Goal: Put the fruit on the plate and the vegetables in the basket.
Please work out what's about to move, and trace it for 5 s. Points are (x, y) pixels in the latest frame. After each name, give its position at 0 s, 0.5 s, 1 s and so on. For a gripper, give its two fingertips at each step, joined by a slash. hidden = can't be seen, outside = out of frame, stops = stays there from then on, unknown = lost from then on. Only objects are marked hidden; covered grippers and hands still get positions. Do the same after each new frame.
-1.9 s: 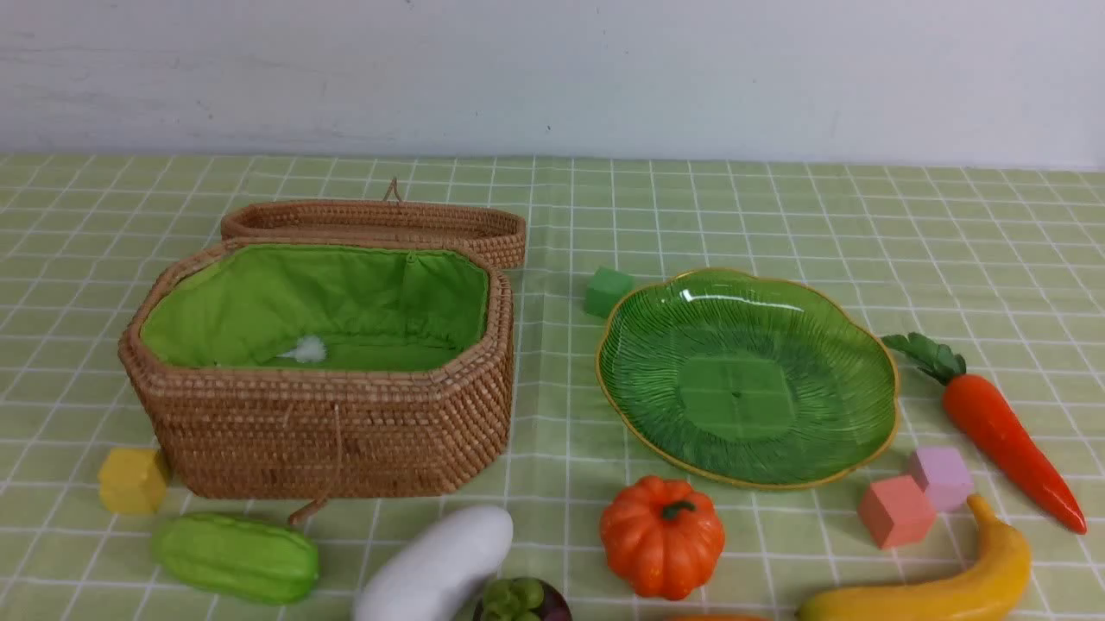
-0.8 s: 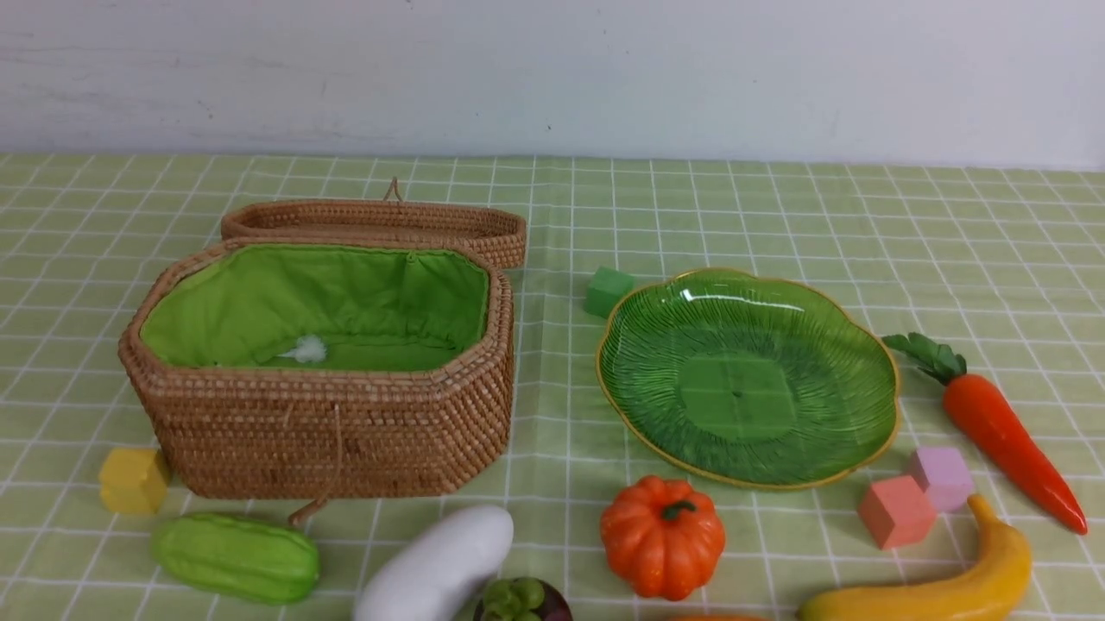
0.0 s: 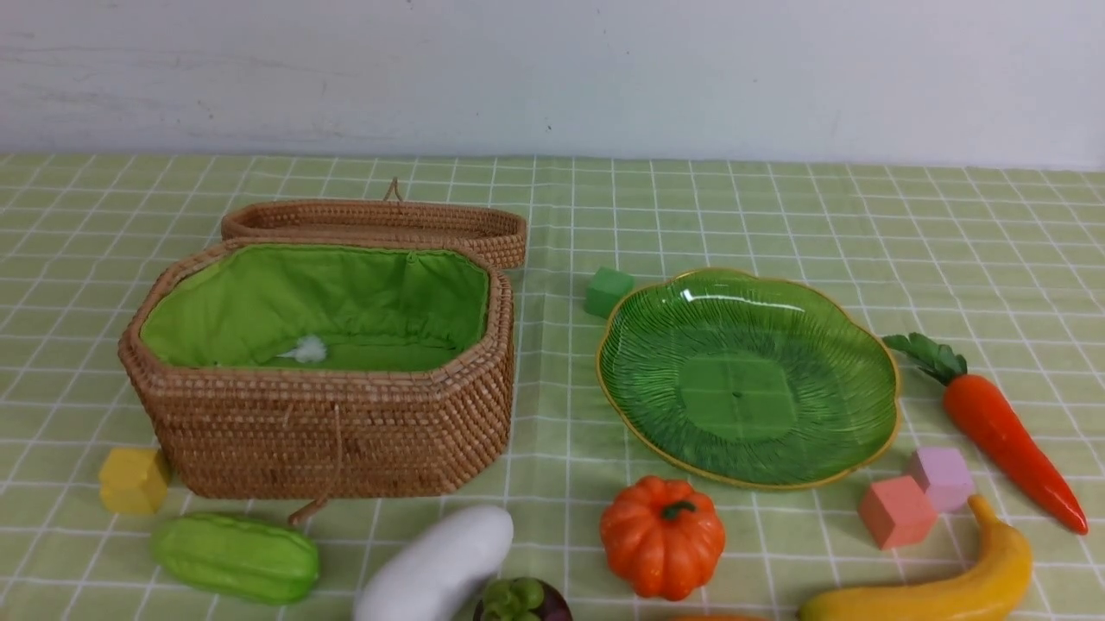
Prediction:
green gourd: (235, 557) (235, 557) (235, 557) (235, 557) (235, 557) (235, 557) (235, 557) (212, 583) (166, 460) (231, 262) (274, 302)
robot's left gripper: outside outside outside (9, 443)/(48, 415) (128, 536)/(197, 475) (181, 575)/(248, 492) (177, 594)/(242, 518) (178, 604)/(235, 543) (107, 498)/(194, 479) (209, 174)/(278, 184) (229, 228)/(308, 234)

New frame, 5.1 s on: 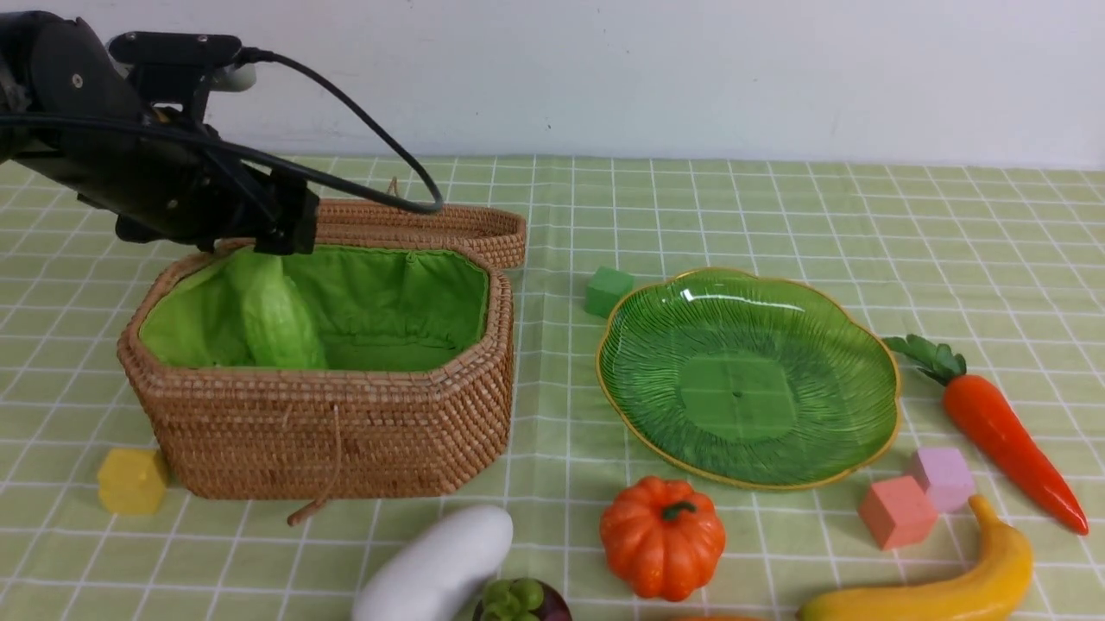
white radish: (433, 569) (433, 569) (433, 569) (425, 571) (382, 581) (337, 310) (340, 255) (357, 304) (362, 329) (366, 348) hidden
robot's left gripper: (222, 235)/(311, 242) (165, 249)/(260, 262) (389, 535)/(474, 569) (387, 572)/(462, 614) (344, 585)/outside (261, 220)/(302, 305) (298, 219)/(328, 293) (265, 222)/(318, 302) (289, 491)/(322, 491) (578, 444)/(654, 475) (668, 476)/(745, 508)

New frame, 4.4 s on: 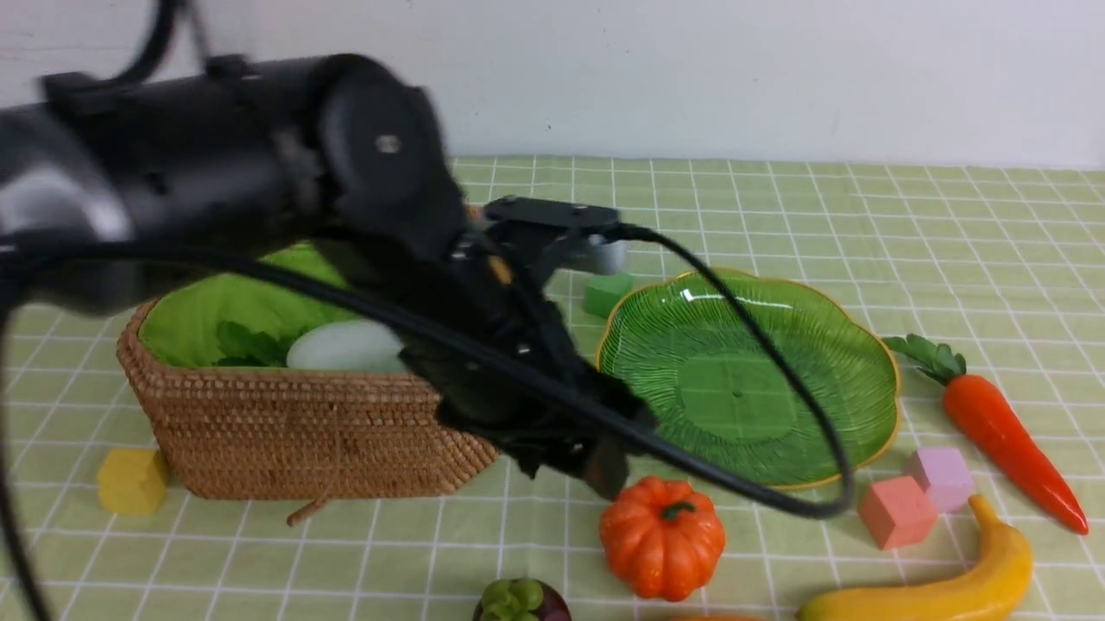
orange pumpkin: (663, 538) (663, 538) (663, 538) (663, 538) (651, 508) (486, 257) (397, 236) (337, 285) (287, 324) (282, 323) (276, 323)
robot's left gripper: (542, 460)/(611, 486) (672, 466)/(750, 499) (670, 482)/(731, 507) (668, 509)/(705, 526) (659, 484)/(666, 488) (532, 218)/(541, 220) (284, 244)/(292, 244) (286, 305)/(325, 308) (241, 228)/(337, 222) outside outside

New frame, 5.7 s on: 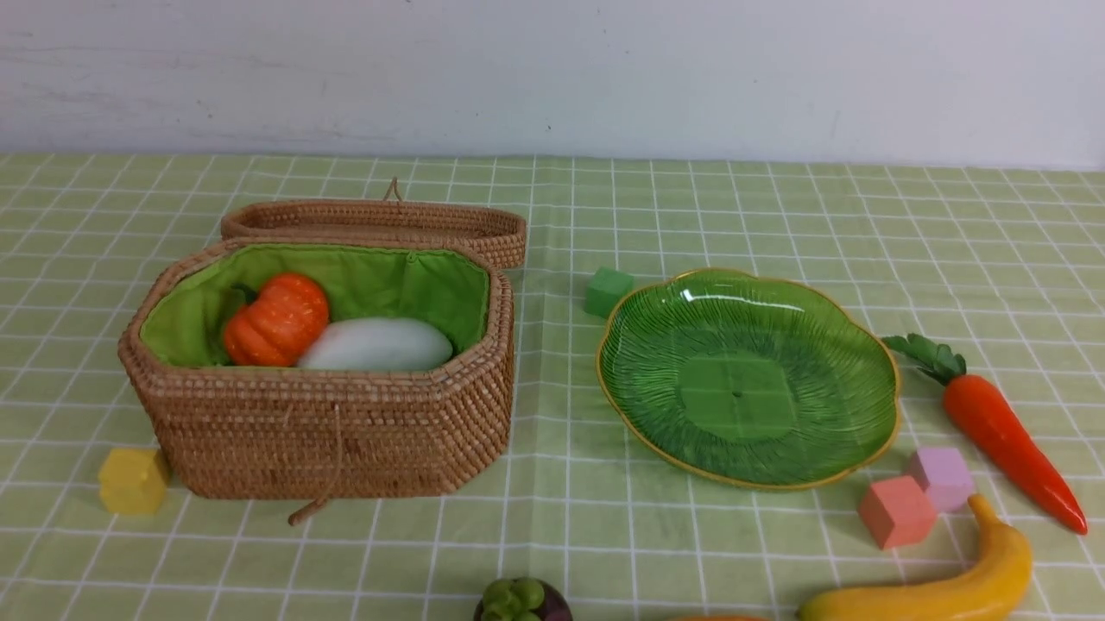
yellow banana: (946, 586) (946, 586) (946, 586) (946, 586) (946, 586) (946, 586) (946, 586) (946, 586) (946, 586) (946, 586) (984, 612)
robot's right gripper: outside outside outside outside outside outside outside (949, 449)/(987, 446) (942, 542)/(1024, 578) (965, 538)/(1050, 619) (978, 612)/outside

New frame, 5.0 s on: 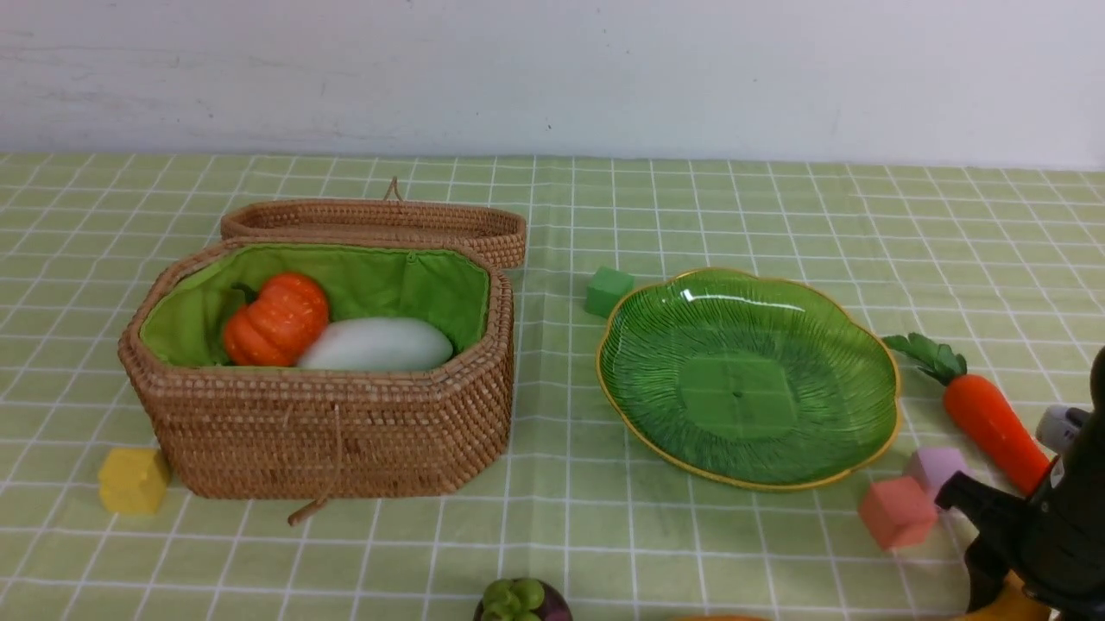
yellow banana: (984, 612) (1062, 595) (1015, 452) (968, 308) (868, 324) (824, 347) (786, 348) (791, 361) stops
orange mango: (711, 619) (711, 619) (711, 619) (711, 619) (711, 619) (711, 619) (711, 619) (711, 619) (704, 551) (691, 437) (678, 323)
robot's right gripper: (978, 612)/outside (1071, 544)/outside outside (962, 250)/(1011, 244) (831, 302)/(865, 281) (792, 324)/(823, 305) (776, 305)/(843, 278) (685, 421)/(731, 372) outside/(721, 581) outside (662, 355)/(708, 304)

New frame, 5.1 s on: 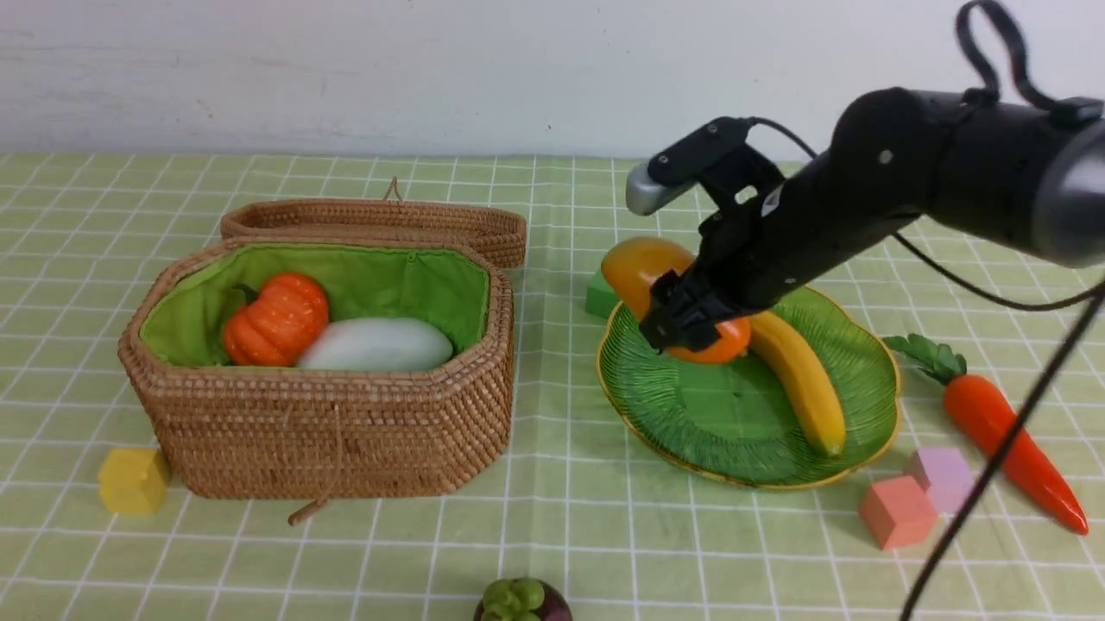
orange mango: (675, 300) (686, 350) (718, 371) (702, 369) (677, 366) hidden (679, 365) stops
purple mangosteen: (521, 611) (521, 611) (521, 611) (521, 611) (521, 611) hidden (647, 430) (703, 425) (748, 414) (750, 388) (755, 394)
robot's right gripper: (651, 335)/(701, 293) (631, 365)/(692, 331) (578, 448)/(636, 410) outside/(533, 560) outside/(545, 558) outside (649, 398)/(713, 363) (706, 418)/(770, 402) (711, 404)/(786, 384) (951, 310)/(1045, 289) (953, 422)/(1021, 409)

